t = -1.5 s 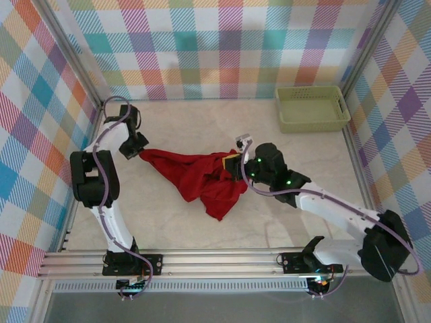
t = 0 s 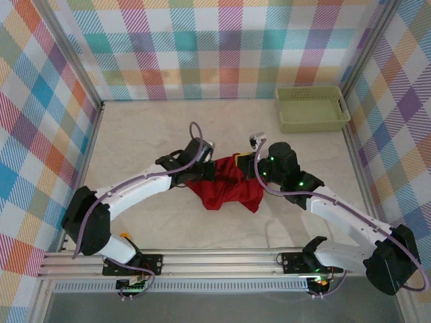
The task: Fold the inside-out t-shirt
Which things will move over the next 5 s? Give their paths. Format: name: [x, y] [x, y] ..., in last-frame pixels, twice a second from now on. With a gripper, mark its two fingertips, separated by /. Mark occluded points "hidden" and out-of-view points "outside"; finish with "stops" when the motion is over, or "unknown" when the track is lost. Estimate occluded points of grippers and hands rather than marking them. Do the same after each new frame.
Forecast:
red t-shirt: [224, 182] [218, 180] [213, 178] [208, 177] [209, 169] [213, 172] [216, 178] [216, 178] [216, 178] [230, 167] [231, 183]
robot's left gripper: [212, 168]/[212, 168] [189, 153]/[189, 153] [193, 158]/[193, 158] [192, 158]/[193, 158] [183, 151]/[183, 151] [176, 160]/[181, 158] [192, 158]/[211, 163] [209, 155]/[222, 161] [221, 157]/[221, 157] [213, 142]/[213, 142] [190, 144]/[190, 144]
robot's right gripper: [237, 157]/[237, 157] [255, 167]/[258, 167] [225, 171]/[239, 164] [223, 176]/[236, 166] [234, 159]/[234, 159] [248, 163]/[249, 162] [244, 161]/[245, 161] [244, 161]/[244, 161] [246, 159]/[246, 159] [253, 136]/[253, 136] [241, 138]/[254, 138]

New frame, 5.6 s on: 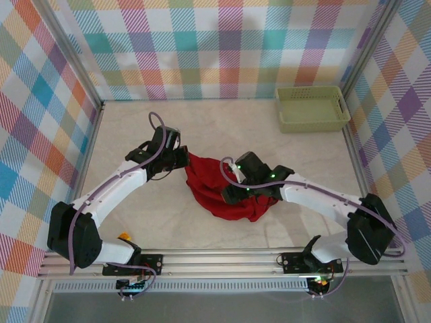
red t-shirt: [231, 188] [228, 186] [218, 171] [222, 188] stops
robot's left gripper: [185, 157]/[185, 157] [173, 152]/[173, 152] [160, 138]/[160, 138] [166, 163]/[183, 160] [201, 177]/[218, 175] [209, 180]/[226, 178] [212, 184]/[212, 184] [209, 191]/[209, 191] [206, 191]/[206, 191] [205, 191]/[205, 191] [203, 195]/[203, 195]
robot's right gripper: [226, 195]/[242, 186] [241, 187]/[242, 187] [254, 155]/[254, 155] [244, 166]/[244, 166] [241, 170]/[241, 170] [239, 170]/[239, 169] [252, 169]/[253, 169] [226, 175]/[242, 166] [217, 183]/[228, 175] [226, 170]/[226, 170] [218, 163]/[226, 158]

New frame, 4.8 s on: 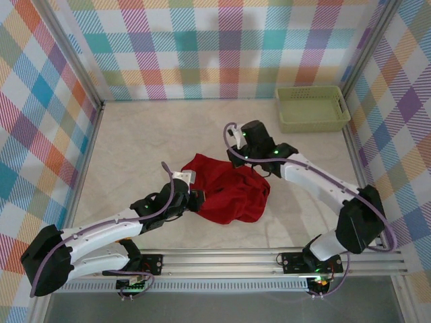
robot's left gripper: [203, 194]/[203, 194] [202, 195]/[202, 195] [202, 194]/[202, 194] [200, 194]/[202, 194] [195, 194]/[204, 195] [211, 190]/[221, 190] [217, 191]/[217, 191] [218, 193]/[218, 193] [218, 190]/[218, 190] [206, 185]/[221, 190] [213, 177]/[217, 178]
robot's right gripper: [229, 153]/[230, 153] [213, 185]/[223, 176] [217, 195]/[225, 188] [221, 180]/[222, 179] [226, 174]/[227, 173] [226, 181]/[227, 180] [225, 185]/[233, 180] [224, 189]/[229, 185] [236, 170]/[237, 170] [228, 168]/[228, 168] [225, 171]/[225, 171]

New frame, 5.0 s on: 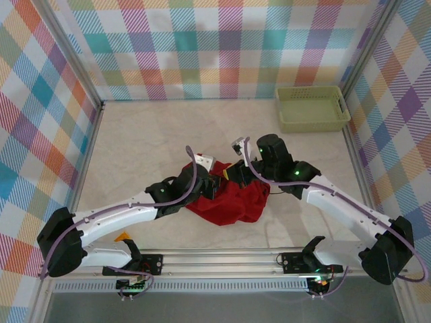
robot's left gripper: [213, 177]/[217, 178] [212, 176]/[212, 176] [212, 176]/[212, 176] [211, 177]/[212, 177] [211, 177]/[211, 177] [202, 173]/[206, 174] [189, 167]/[202, 170] [206, 169]/[216, 172] [209, 168]/[209, 168] [206, 166]/[207, 166] [191, 163]/[191, 163]
robot's right gripper: [225, 171]/[225, 171] [233, 163]/[240, 160] [227, 174]/[234, 169] [217, 179]/[223, 176] [217, 177]/[220, 175] [221, 173]/[221, 173] [218, 161]/[218, 161] [208, 162]/[209, 162] [212, 162]/[219, 160] [223, 182]/[228, 180] [230, 178]/[231, 178]

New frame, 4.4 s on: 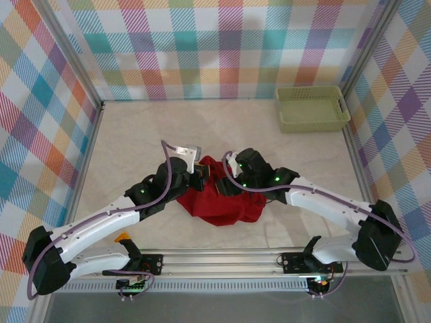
robot's left gripper: [207, 166]/[207, 166] [194, 163]/[195, 163] [198, 167]/[198, 167] [205, 166]/[205, 166] [206, 166]/[206, 166] [204, 162]/[204, 162] [194, 167]/[198, 167] [197, 170]/[201, 170] [209, 173]/[209, 173] stops
robot's right gripper: [219, 184]/[228, 179] [229, 181]/[229, 180] [231, 177]/[240, 173] [217, 181]/[229, 172] [214, 167]/[229, 158] [225, 165]/[227, 164] [226, 166]/[226, 166] [224, 171]/[224, 170] [235, 174]/[242, 172] [229, 181]/[238, 177] [228, 181]/[235, 177]

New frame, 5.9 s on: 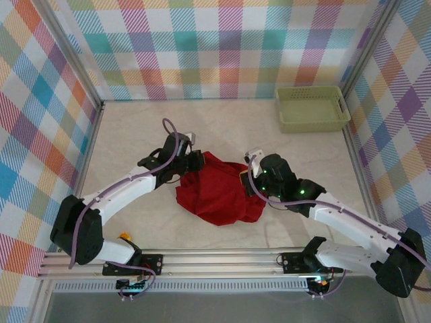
robot's right gripper: [241, 175]/[242, 174] [234, 179]/[234, 179] [234, 185]/[236, 183] [236, 182]/[237, 181] [233, 185]/[238, 183] [232, 180]/[240, 178] [235, 181]/[243, 181] [236, 177]/[242, 177] [236, 181]/[241, 181] [236, 185]/[241, 185] [239, 185]/[239, 185]

